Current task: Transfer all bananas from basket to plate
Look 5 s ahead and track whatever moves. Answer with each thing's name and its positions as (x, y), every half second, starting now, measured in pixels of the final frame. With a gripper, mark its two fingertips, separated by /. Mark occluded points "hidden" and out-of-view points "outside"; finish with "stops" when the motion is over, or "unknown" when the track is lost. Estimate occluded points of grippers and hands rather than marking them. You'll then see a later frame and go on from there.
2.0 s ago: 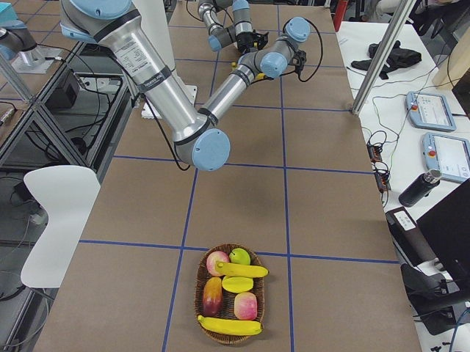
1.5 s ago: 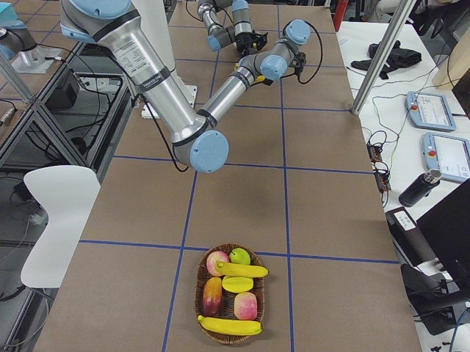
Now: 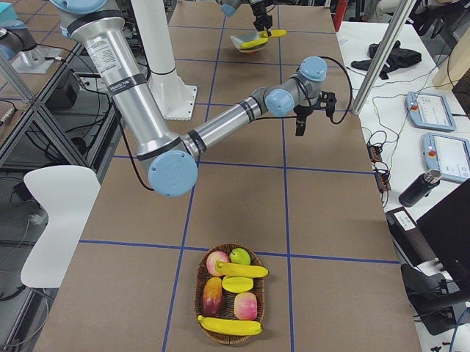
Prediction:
yellow banana: (272, 34) (267, 32) (262, 31) (257, 34) (253, 36) (251, 38) stops
robot's left gripper: (266, 37)/(270, 35) (257, 28)/(261, 27) (254, 32)/(259, 31) (249, 35)/(254, 35) (245, 33)/(249, 34) (243, 31)/(253, 31) (259, 23)/(267, 24) (277, 22)/(283, 26) (281, 24)/(288, 28) (283, 25)/(290, 29) (284, 26)/(291, 30)
robot's right gripper: (299, 114)/(297, 133) (302, 132)/(303, 150) (301, 136)/(303, 154) (301, 137)/(303, 155) (301, 136)/(303, 155) (301, 138)/(304, 156) (302, 158)/(306, 176) (296, 206)/(302, 228) (270, 251)/(272, 279) (263, 255)/(262, 283) (262, 251)/(261, 277)

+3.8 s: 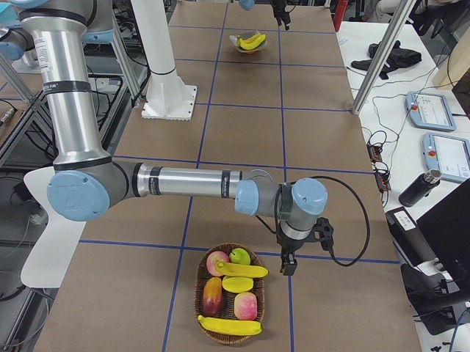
yellow banana: (242, 270) (242, 270) (242, 270) (242, 270) (242, 270) (242, 270) (242, 270) (242, 269) (244, 268) (245, 266) (263, 233)
robot's right gripper: (282, 241)/(285, 268) (262, 256)/(261, 283) (263, 252)/(262, 279) (259, 252)/(258, 278) (256, 254)/(255, 280) (253, 255)/(253, 280) (252, 258)/(252, 280) (253, 259)/(252, 278) (255, 262)/(255, 273) (260, 259)/(260, 270) (269, 252)/(270, 264)

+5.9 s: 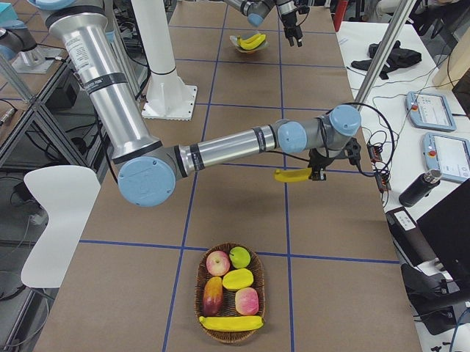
yellow banana: (295, 175) (288, 121) (284, 103) (280, 88) (274, 81) (269, 77) stops
robot's left gripper: (293, 44)/(300, 45) (284, 60)/(291, 55) (267, 68)/(275, 59) (262, 71)/(269, 61) (261, 72)/(269, 62) (261, 75)/(269, 65) (258, 77)/(266, 68) (256, 79)/(264, 70) (256, 80)/(263, 72) (256, 82)/(261, 76) (256, 82)/(260, 78)
robot's right gripper: (309, 166)/(311, 176) (300, 115)/(300, 123) (295, 98)/(293, 106) (287, 84)/(286, 92) (281, 77)/(280, 84) (278, 73)/(277, 80) stops

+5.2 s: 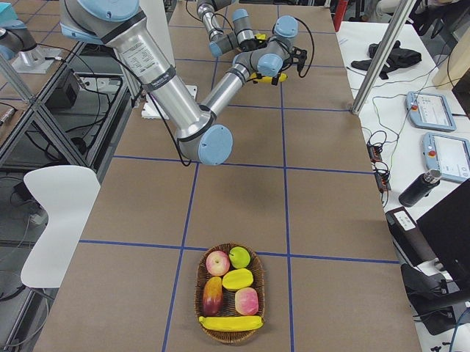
yellow banana: (268, 78) hidden hidden hidden (269, 36) (269, 34) (266, 36) (264, 38) (261, 40) (259, 41) (256, 42)
robot's left gripper: (256, 82)/(260, 78) (256, 82)/(260, 79) (260, 75)/(263, 72) (260, 52)/(264, 51) (260, 38)/(265, 37) (261, 38)/(266, 37) (260, 40)/(265, 40) (256, 40)/(261, 41) (252, 42)/(258, 42) (251, 41)/(257, 42) (247, 35)/(258, 36)
robot's right gripper: (278, 70)/(275, 83) (281, 66)/(276, 83) (293, 68)/(288, 86) (298, 80)/(293, 98) (300, 83)/(295, 101) stops

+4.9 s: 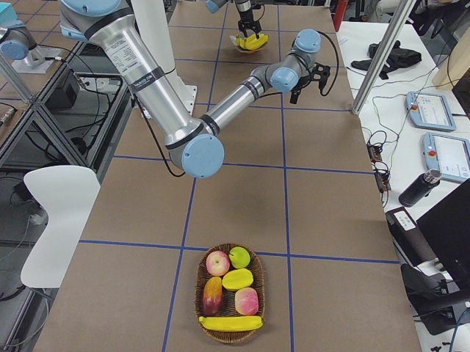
robot's left gripper: (247, 35)/(258, 36) (256, 30)/(266, 31) (272, 34)/(283, 36) (278, 38)/(289, 41) (281, 41)/(292, 44) stops
robot's right gripper: (299, 85)/(294, 102) (302, 92)/(298, 110) (311, 130)/(309, 150) (308, 191)/(310, 213) (293, 253)/(294, 278) (279, 284)/(277, 311) (263, 302)/(260, 329) (269, 301)/(267, 328) (265, 305)/(262, 333) (260, 308)/(257, 335) (259, 309)/(255, 334)

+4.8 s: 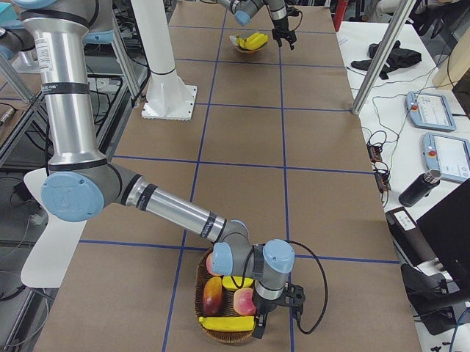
long yellow banana: (231, 323) (231, 323) (231, 323) (232, 322) (234, 320) (235, 318) (247, 300) (259, 282) (269, 246) (278, 199) (283, 172)
robot's left gripper: (281, 45)/(292, 47) (281, 45)/(292, 47) (281, 45)/(292, 47) (281, 45)/(292, 47) (281, 45)/(292, 48) (281, 45)/(292, 48) (281, 45)/(291, 48) (280, 46)/(291, 49) (280, 47)/(291, 50) (281, 53)/(291, 55) (280, 65)/(289, 66)
robot's right gripper: (260, 309)/(256, 334) (259, 310)/(255, 334) (257, 312)/(255, 331) (257, 314)/(255, 327) (262, 311)/(261, 321) (261, 308)/(261, 318) (263, 297)/(264, 308) (284, 275)/(286, 286) (291, 242)/(292, 253) (302, 194)/(302, 204) (306, 145)/(305, 154)

